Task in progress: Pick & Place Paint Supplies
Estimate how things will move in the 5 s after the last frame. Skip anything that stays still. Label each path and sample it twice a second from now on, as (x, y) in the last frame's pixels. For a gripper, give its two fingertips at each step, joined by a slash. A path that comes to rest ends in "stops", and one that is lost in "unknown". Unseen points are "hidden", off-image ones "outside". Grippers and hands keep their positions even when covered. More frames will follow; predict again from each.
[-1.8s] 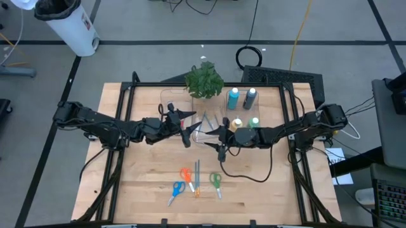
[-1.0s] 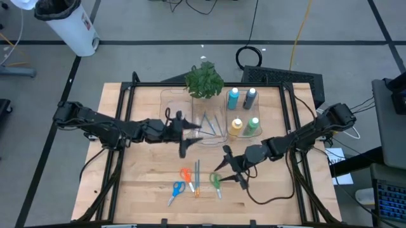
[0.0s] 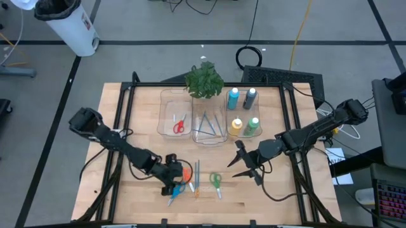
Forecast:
blue scissors: (176, 192) (178, 188) (179, 183) (179, 181) (180, 179) (180, 179) (180, 179) (180, 179) (179, 179) (178, 178) (180, 174)
orange scissors: (187, 178) (187, 173) (187, 167) (187, 164) (187, 162) stops
blue-handled paintbrush: (195, 179) (196, 179) (197, 179) (201, 179) (206, 180) stops
blue-handled paintbrush: (199, 178) (199, 178) (199, 178) (203, 178) (208, 178) stops
robot's left gripper: (182, 174)/(181, 184) (179, 171)/(180, 180) (177, 164)/(178, 173) (180, 160)/(182, 169) (186, 164)/(186, 173) (182, 174)/(184, 182) (182, 174)/(186, 181) (180, 176)/(186, 182) (176, 176)/(180, 179) (178, 181)/(178, 181) (185, 176)/(185, 176)

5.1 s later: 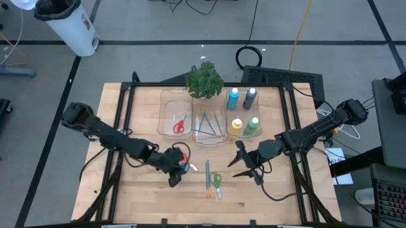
blue scissors: (181, 171) (184, 148) (185, 129) hidden hidden hidden hidden (178, 111) stops
robot's left gripper: (186, 172)/(186, 172) (188, 148)/(188, 148) (188, 129)/(188, 129) (182, 111)/(182, 111) (175, 104)/(175, 104) (176, 107)/(176, 107) (178, 110)/(178, 110) (178, 110)/(178, 110) (178, 109)/(178, 110) (174, 106)/(180, 110) (176, 106)/(183, 112)

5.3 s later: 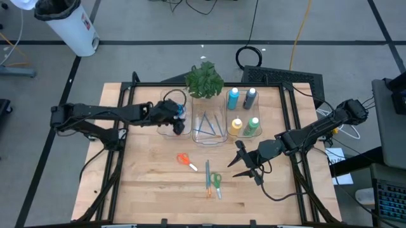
green scissors: (216, 184) (216, 184) (216, 184) (216, 184) (221, 184) (228, 184) (231, 188) (231, 189) (231, 188) (230, 188) (232, 185)
robot's left gripper: (180, 113)/(186, 119) (184, 126)/(188, 133) (185, 143)/(188, 152) (185, 143)/(188, 153) (186, 143)/(188, 152) (186, 142)/(189, 151) (186, 140)/(189, 149) (186, 138)/(190, 147) (186, 138)/(190, 147) (188, 135)/(192, 144) (189, 131)/(193, 140)
robot's right gripper: (232, 176)/(228, 167) (228, 179)/(224, 170) (227, 178)/(223, 169) (218, 183)/(215, 174) (217, 180)/(213, 172) (231, 180)/(228, 172) (224, 190)/(221, 181) (237, 200)/(235, 194) (233, 196)/(231, 191) (228, 196)/(225, 189) (232, 185)/(230, 180)

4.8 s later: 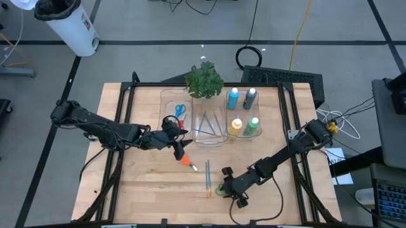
green scissors: (227, 189) (239, 177) hidden hidden hidden (243, 170) (234, 171) (232, 175) (240, 185) (236, 183) (232, 181)
robot's left gripper: (189, 131)/(193, 140) (189, 132)/(194, 140) (189, 132)/(194, 140) (191, 132)/(196, 140) (192, 132)/(196, 141) (192, 132)/(197, 141) (192, 132)/(197, 140) (211, 144)/(212, 155) (226, 157)/(223, 169) (237, 176)/(232, 188) (236, 177)/(233, 186)
robot's right gripper: (227, 192)/(225, 186) (236, 182)/(234, 176) (236, 182)/(235, 175) (238, 175)/(238, 169) (240, 174)/(240, 170) (240, 173)/(240, 173) (228, 177)/(228, 177) (230, 181)/(230, 181) (243, 191)/(243, 191) (239, 188)/(239, 188) (235, 182)/(235, 182)

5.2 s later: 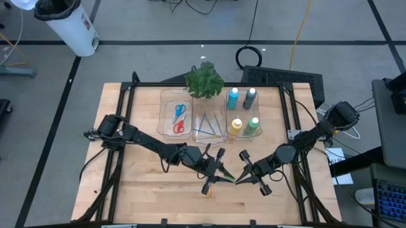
green scissors: (231, 180) (217, 166) (187, 132) (172, 119) (172, 122) stops
robot's left gripper: (235, 181)/(234, 184) (225, 177)/(224, 178) (184, 119)/(184, 120) (172, 111)/(173, 112) (176, 114)/(177, 115) (176, 114)/(178, 115) (185, 118)/(189, 125) (195, 159)/(193, 173) (185, 164)/(184, 176) (182, 162)/(182, 171) (181, 165)/(181, 169)
robot's right gripper: (235, 182)/(235, 182) (233, 177)/(232, 174) (233, 179)/(229, 170) stops

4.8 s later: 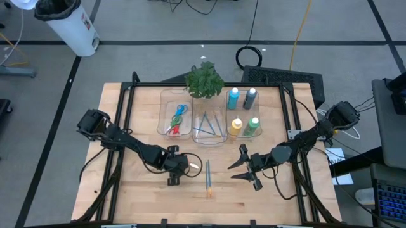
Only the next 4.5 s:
orange scissors: (187, 162) (187, 163) (187, 163) (189, 159) (185, 149) (178, 143) (167, 161) (169, 153) (171, 136) (168, 130)
robot's left gripper: (181, 164)/(181, 171) (181, 165)/(182, 167) (183, 167)/(183, 168) (187, 166)/(187, 166) (186, 153)/(186, 153) (178, 148)/(178, 148) (164, 166)/(164, 167) (167, 160)/(167, 161) (171, 142)/(170, 143) (169, 136)/(170, 136)

